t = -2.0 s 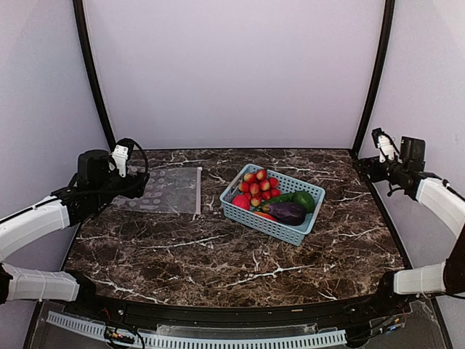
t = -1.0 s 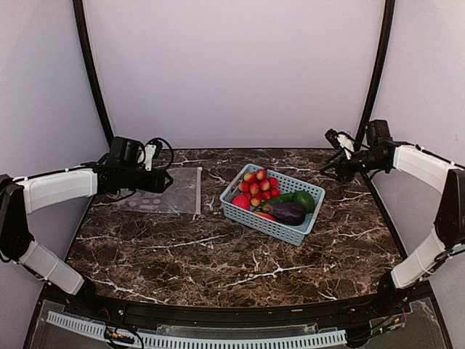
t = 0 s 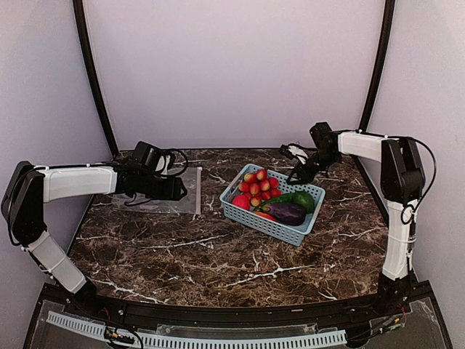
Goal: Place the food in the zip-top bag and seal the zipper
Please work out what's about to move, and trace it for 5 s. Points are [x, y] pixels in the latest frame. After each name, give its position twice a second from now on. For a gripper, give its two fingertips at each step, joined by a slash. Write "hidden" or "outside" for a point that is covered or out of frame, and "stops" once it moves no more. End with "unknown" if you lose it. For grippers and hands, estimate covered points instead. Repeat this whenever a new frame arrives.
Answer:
clear dotted zip-top bag: [159, 190] [159, 190] [159, 190] [159, 190] [159, 190] [157, 190] [158, 187] [173, 176] [179, 180] [184, 182] [185, 185]
light blue plastic basket: [272, 204] [281, 207] [307, 202] stops
purple eggplant: [285, 212] [289, 219] [304, 213] stops
bunch of red lychees: [259, 187] [271, 188] [304, 183] [308, 185] stops
round red fruit: [241, 203] [247, 199] [278, 184] [283, 186] stops
long orange-red pepper: [264, 217] [266, 219] [285, 207] stops
green cucumber: [277, 201] [285, 206] [306, 202] stops
green avocado: [304, 201] [310, 212] [327, 214] [324, 217] stops
robot's left gripper: [172, 192]/[186, 192] [170, 188]/[185, 186] [173, 184]/[188, 181] [191, 178]/[209, 178] [191, 185]/[204, 188] [192, 183]/[199, 185] [193, 185]/[193, 185] [193, 151]/[194, 151] [202, 164]/[202, 163] [203, 157]/[203, 157] [205, 158]/[206, 158]
robot's right gripper: [288, 183]/[290, 180] [306, 192]/[306, 192] [334, 197]/[335, 197] [330, 194]/[341, 195] [324, 193]/[340, 189] [322, 194]/[336, 189] [323, 194]/[337, 188] [313, 146]/[327, 137] [231, 152]/[242, 150] [211, 161]/[224, 162] [212, 160]/[221, 162]

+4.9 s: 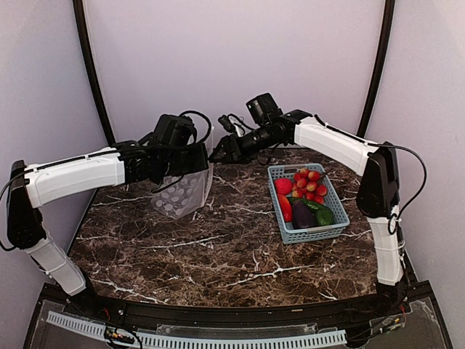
clear dotted zip-top bag: [185, 182] [187, 190] [188, 190] [193, 186] [195, 184] [196, 180] [194, 174] [191, 166] [197, 168] [206, 173] [212, 176]
robot's left gripper: [205, 158]/[205, 158] [208, 159]/[208, 159] [206, 159]/[206, 159] [201, 167]/[221, 163] [207, 169]/[215, 167] [206, 168]/[209, 167] [188, 155]/[188, 155] [192, 157]/[193, 157] [197, 162]/[197, 162] [214, 174]/[214, 174] [216, 174]/[216, 174]
robot's right gripper: [210, 161]/[222, 163] [213, 160]/[219, 161] [206, 167]/[211, 168] [211, 166]/[212, 166] [213, 166]/[213, 166] [214, 159]/[214, 159] [230, 161]/[230, 161] [213, 157]/[222, 153] [279, 157]/[286, 147] [296, 208]/[306, 203] [298, 215]/[310, 210]

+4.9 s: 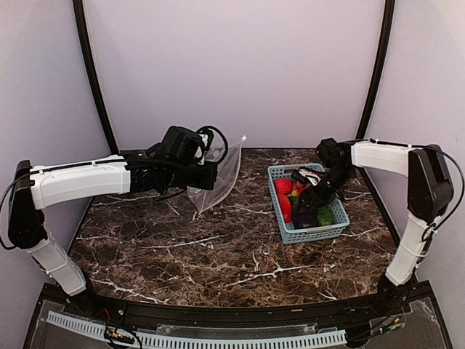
clear dotted zip-top bag: [211, 176] [214, 178] [220, 180] [226, 181] [232, 178] [231, 181] [225, 182] [217, 178] [214, 179] stops
purple eggplant: [303, 215] [304, 212] [293, 186] [279, 164] [261, 149] [255, 145] [239, 164] [204, 198] stops
robot's left gripper: [216, 174]/[216, 174] [219, 176]/[219, 176] [226, 181]/[226, 181] [239, 181]/[239, 181] [249, 167]/[250, 167] [244, 159]/[244, 159] [239, 154]/[239, 154] [232, 160]/[232, 160] [230, 166]/[231, 166] stops
robot's right gripper: [298, 215]/[310, 209] [298, 219]/[310, 214] [297, 200]/[306, 195] [274, 160]/[275, 152] [257, 150]/[261, 143] [256, 147]/[264, 139] [251, 154]/[262, 146] [258, 146]/[272, 135] [308, 148]/[322, 144] [334, 164]/[346, 166] [329, 169]/[336, 172]

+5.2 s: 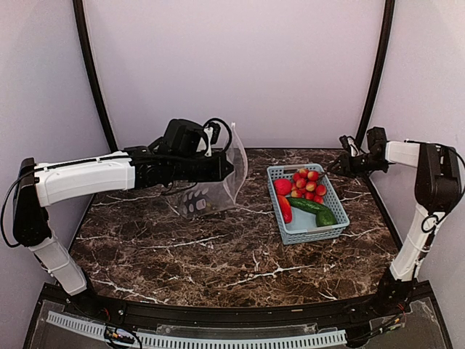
clear dotted zip-top bag: [214, 179] [214, 179] [214, 180] [215, 182] [216, 182] [215, 182] [212, 185] [210, 186] [209, 188] [207, 191] [204, 193]
purple eggplant: [201, 198] [201, 198] [201, 198] [201, 198] [201, 198] [201, 199] [197, 200] [195, 200] stops
bunch of red lychees: [308, 185] [309, 184] [313, 172] [307, 157] [277, 158] [257, 163] [253, 168] [251, 169] [248, 179] [235, 187] [230, 198]
robot's left gripper: [232, 169]/[232, 168] [232, 169]/[232, 169] [232, 169]/[232, 169] [235, 174]/[236, 174] [239, 175]/[239, 175] [237, 173]/[238, 173] [233, 175]/[234, 175] [226, 177]/[226, 177] [232, 172]/[232, 172] stops
robot's right gripper: [328, 169]/[334, 172] [328, 169]/[330, 170] [330, 165]/[330, 165] [331, 128]/[331, 128] [299, 121]/[299, 121] [277, 127]/[277, 127] [267, 136]/[267, 135] [264, 135]/[265, 135] [252, 147]/[252, 147] [243, 154]/[244, 154] [239, 167]/[240, 167]

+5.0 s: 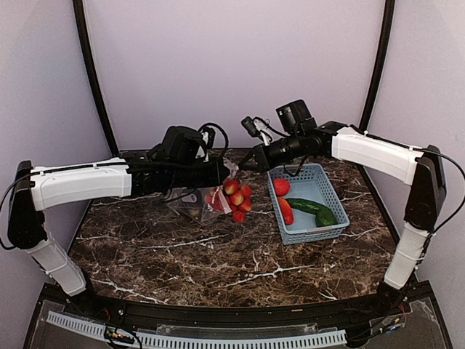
clear dotted zip-top bag: [204, 193] [206, 195] [211, 197] [211, 193] [210, 184] [214, 168] [220, 151] [201, 167] [195, 168] stops
purple eggplant: [192, 199] [192, 199] [190, 201] [190, 201] [192, 198] [198, 191] [210, 167] [190, 197] [187, 195] [187, 198] [189, 198]
bunch of red lychees: [230, 198] [231, 201] [255, 226] [255, 231] [255, 231] [255, 231] [255, 231] [255, 231] [255, 231] [254, 231] [250, 226]
robot's left gripper: [228, 172]/[229, 172] [237, 175]/[238, 175] [236, 183]/[236, 183] [232, 181]/[233, 181] [226, 174]/[227, 174] [220, 171]/[221, 170] [197, 137]/[197, 137] [194, 138]/[194, 138] [188, 146]/[188, 146] [190, 153]/[190, 153] [183, 149]/[183, 149]
robot's right gripper: [239, 167]/[240, 167] [237, 167]/[237, 167] [236, 165]/[245, 163] [272, 171]/[278, 164] [239, 189]/[246, 190] [233, 175]/[233, 175] [245, 127]/[246, 127] [243, 150]/[249, 143] [270, 188]/[271, 179] [275, 194]/[272, 183] [274, 209]/[269, 200]

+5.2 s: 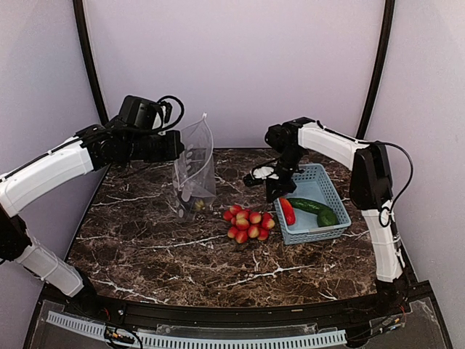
clear dotted zip-top bag: [194, 169] [195, 169] [197, 170] [200, 171] [203, 172] [209, 173] [212, 172] [209, 170] [203, 173] [194, 176] [188, 174]
purple eggplant: [190, 198] [191, 197] [193, 197] [194, 197] [196, 197] [201, 197] [205, 197] [200, 193] [193, 195] [185, 199] [179, 196]
bunch of red lychees: [248, 223] [249, 201] [257, 178] [255, 148] [239, 132] [229, 132] [225, 139] [220, 152] [217, 167] [211, 168] [206, 165]
robot's left gripper: [182, 148]/[183, 148] [181, 146]/[182, 146] [185, 150]/[185, 149] [191, 148]/[191, 148] [201, 151]/[201, 151] [206, 145]/[206, 145] [207, 141]/[207, 141] [207, 140]/[207, 140] [205, 144]/[205, 144] [195, 140]/[196, 139] [195, 136]/[195, 136]
robot's right gripper: [270, 202]/[270, 201] [272, 183]/[271, 182] [274, 157]/[274, 156] [266, 106]/[266, 105] [252, 83]/[252, 83] [239, 84]/[239, 84] [233, 100]/[233, 100] [228, 107]/[228, 106] [215, 127]/[215, 125] [224, 102]/[229, 95] [245, 162]/[250, 161]

